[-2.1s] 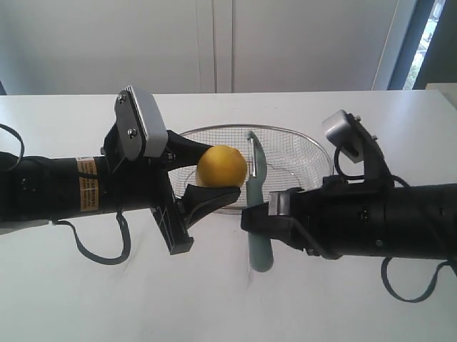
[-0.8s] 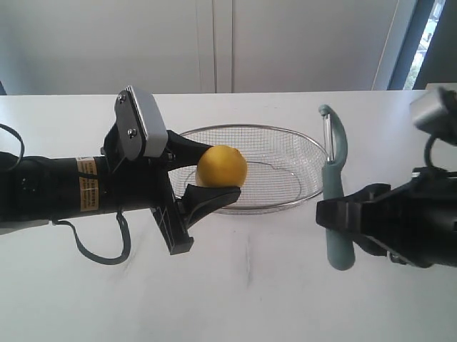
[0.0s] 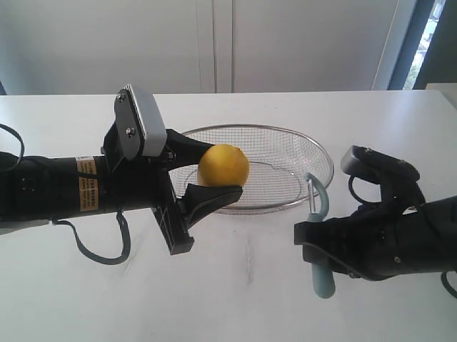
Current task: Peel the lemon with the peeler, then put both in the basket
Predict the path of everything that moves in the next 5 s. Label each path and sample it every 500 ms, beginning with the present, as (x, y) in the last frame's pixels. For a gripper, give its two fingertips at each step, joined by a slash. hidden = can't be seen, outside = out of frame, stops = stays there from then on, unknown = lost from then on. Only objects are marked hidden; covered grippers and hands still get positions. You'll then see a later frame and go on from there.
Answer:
yellow lemon: (224, 167) (224, 166) (226, 164) (227, 163) (225, 158) (225, 162) stops
teal peeler: (319, 236) (288, 233) (262, 223) (255, 214) (261, 202) (273, 188) (272, 168) (321, 137) (346, 201) (301, 230) (283, 226)
robot's right gripper: (304, 253)/(323, 257) (270, 249)/(286, 254) (242, 241)/(257, 247) (238, 234)/(252, 240) (244, 216)/(258, 222) (259, 202)/(274, 208) (259, 183)/(273, 188) (310, 165)/(326, 166) (332, 220)/(350, 222) (290, 247)/(306, 249) (252, 243)/(266, 245)

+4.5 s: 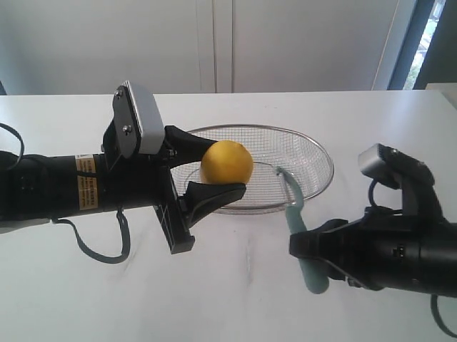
yellow lemon: (226, 164) (226, 165) (226, 165) (225, 163) (225, 161) (226, 159) (226, 161) (227, 164) (185, 148) (115, 121) (116, 103)
teal peeler: (301, 230) (283, 226) (264, 221) (265, 206) (270, 190) (271, 182) (271, 169) (282, 140) (297, 129) (310, 134) (303, 103)
robot's left gripper: (224, 152)/(246, 192) (224, 152)/(246, 192) (223, 153)/(245, 192) (222, 153)/(245, 192) (223, 152)/(245, 191) (224, 151)/(246, 190) (224, 149)/(246, 188) (225, 151)/(247, 191) (214, 151)/(240, 184) (90, 119)/(132, 140) (95, 98)/(139, 116)
robot's right gripper: (290, 247)/(306, 249) (252, 243)/(266, 245) (249, 236)/(264, 238) (254, 221)/(269, 223) (268, 202)/(283, 205) (263, 193)/(278, 196) (263, 183)/(278, 186) (276, 147)/(291, 150) (297, 168)/(314, 168) (313, 164)/(332, 161) (295, 106)/(312, 99)

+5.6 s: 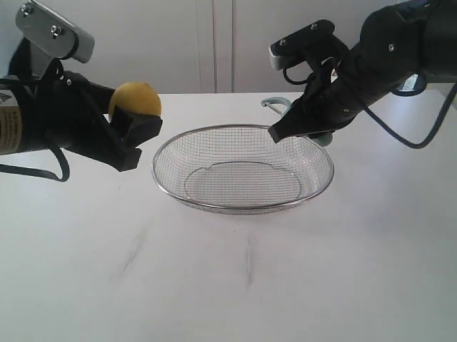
yellow lemon: (135, 105) (130, 113) (130, 113) (129, 113) (128, 113) (134, 113) (130, 83) (126, 53) (104, 78) (163, 138) (206, 158)
teal peeler: (298, 122) (293, 143) (287, 158) (268, 171) (230, 180) stops
robot's left gripper: (121, 101)/(159, 122) (117, 114)/(155, 125) (117, 114)/(154, 125) (117, 114)/(154, 125) (115, 113)/(153, 125) (121, 113)/(158, 126) (121, 109)/(157, 123) (155, 59)/(191, 65) (55, 61)/(93, 87) (182, 110)/(207, 136) (196, 164)/(218, 190)
robot's right gripper: (296, 132)/(311, 124) (291, 153)/(305, 145) (284, 168)/(297, 161) (277, 179)/(293, 171) (284, 162)/(301, 155) (327, 124)/(327, 124) (344, 120)/(344, 120) stops

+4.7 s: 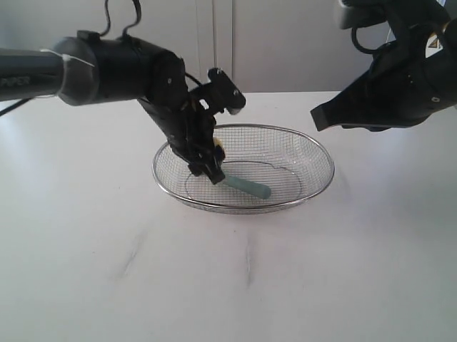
yellow lemon: (208, 151) (206, 163) (205, 174) (206, 178) stops
robot's left gripper: (196, 147)/(219, 173) (197, 163)/(218, 189) (194, 164)/(218, 192) (162, 103)/(165, 105) (101, 124)/(104, 126) (48, 178)/(50, 180) (32, 167)/(34, 170) outside outside outside outside

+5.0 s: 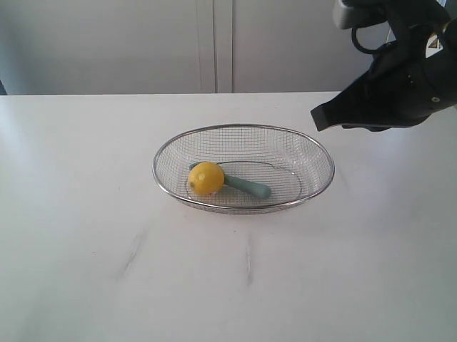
robot's right gripper: (344, 120)/(344, 120) (344, 120)/(344, 120) (344, 120)/(344, 120) (344, 120)/(344, 120) (372, 88)/(372, 88) outside outside outside outside outside outside

